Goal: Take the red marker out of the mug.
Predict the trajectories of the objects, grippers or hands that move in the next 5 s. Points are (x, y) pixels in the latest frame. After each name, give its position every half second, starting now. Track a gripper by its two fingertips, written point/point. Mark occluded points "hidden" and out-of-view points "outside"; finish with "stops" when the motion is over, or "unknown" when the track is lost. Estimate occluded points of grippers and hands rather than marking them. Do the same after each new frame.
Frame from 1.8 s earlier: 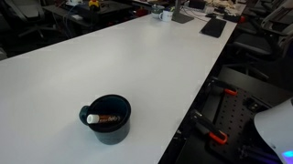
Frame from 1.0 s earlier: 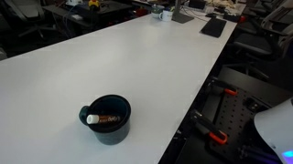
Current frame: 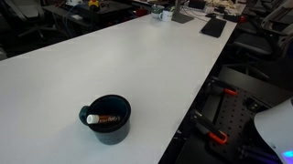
gripper: outside (120, 29)/(116, 41) (123, 56)/(134, 71) (123, 62)/(138, 76) (98, 77)/(117, 91) (86, 90)/(110, 102) (87, 92)/(113, 102) (87, 96)/(111, 108) (84, 97)/(108, 110) (91, 105)/(119, 118) (106, 106)/(127, 115)

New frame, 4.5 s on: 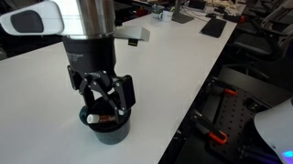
gripper: (92, 105)/(120, 118) (107, 106)/(127, 114) (114, 104)/(123, 108) (102, 94)/(126, 106) (100, 95)/(127, 107) (95, 99)/(120, 110) (87, 102)/(109, 114) (89, 108)/(108, 121) (86, 105)/(109, 122) (81, 101)/(103, 119) (84, 104)/(104, 119)

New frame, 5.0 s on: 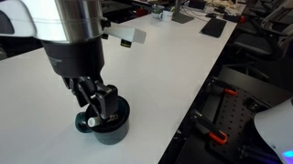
red marker: (105, 119) (105, 119) (105, 119) (105, 119) (106, 119) (104, 111) (97, 92) (103, 44) (134, 35) (139, 56) (132, 73)
gripper: (84, 104)/(104, 119) (89, 108)/(107, 122) (94, 111)/(110, 123) (98, 115)/(108, 123) (99, 116)/(105, 120) (99, 107)/(104, 112) (90, 86)/(94, 90) (94, 28)/(95, 30) (138, 20)/(139, 19) (135, 50)/(135, 48) (127, 67)/(125, 65)

